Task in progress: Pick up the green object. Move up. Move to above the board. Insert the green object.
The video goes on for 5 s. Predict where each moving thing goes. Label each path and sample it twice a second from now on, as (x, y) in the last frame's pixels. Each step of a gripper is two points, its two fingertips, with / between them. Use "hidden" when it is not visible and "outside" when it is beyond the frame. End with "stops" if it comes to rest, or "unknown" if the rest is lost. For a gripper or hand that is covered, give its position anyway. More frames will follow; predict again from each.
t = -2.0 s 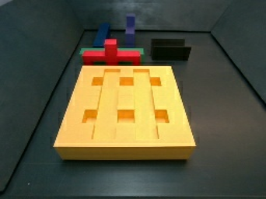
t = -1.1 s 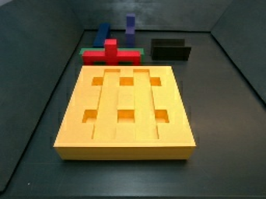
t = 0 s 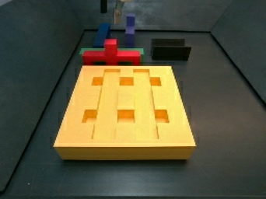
robot gripper: (104, 13)/(117, 24) (113, 20)/(120, 32) (120, 30)/(121, 42) (125, 33)/(125, 45) (121, 34)/(123, 46) (116, 35)/(119, 47) (113, 38)/(116, 50) (110, 40)/(113, 52) (110, 42)/(113, 54) (110, 44)/(113, 56) (100, 45)/(102, 57)

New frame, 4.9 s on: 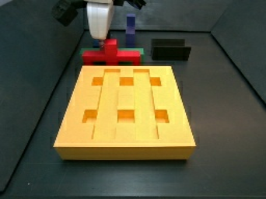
green bar: (112, 56) (112, 56) (112, 56) (112, 56) (112, 56) (112, 56) (113, 55) (113, 53) (113, 50) (112, 47) (110, 24)
robot gripper: (101, 45)/(103, 57) (97, 45)/(99, 57) (106, 44)/(108, 56) (114, 44)/(116, 56) (117, 46)/(119, 58) (117, 49)/(118, 60) (117, 51)/(118, 59) (118, 51)/(119, 56) (118, 47)/(119, 53) (118, 44)/(119, 50) outside

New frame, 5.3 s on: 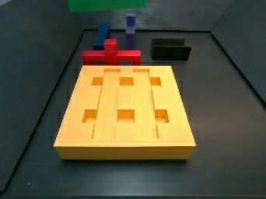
green bar: (107, 2) hidden hidden hidden hidden hidden hidden (95, 40) (101, 64) (105, 71) (105, 73)
robot gripper: outside outside outside outside outside outside outside (86, 25)/(113, 24) (90, 50)/(115, 49) (95, 58)/(119, 57) (94, 61)/(118, 59)

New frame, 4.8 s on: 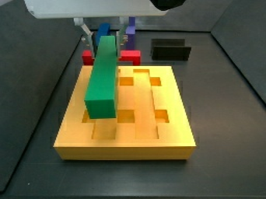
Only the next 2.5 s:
green bar: (105, 72) (104, 76) (105, 83) (105, 88) (104, 93) (107, 95)
robot gripper: (94, 59)/(118, 57) (94, 64)/(118, 63) (96, 71)/(118, 70) (96, 77)/(117, 76) (95, 81)/(116, 81) (98, 82)/(119, 82)

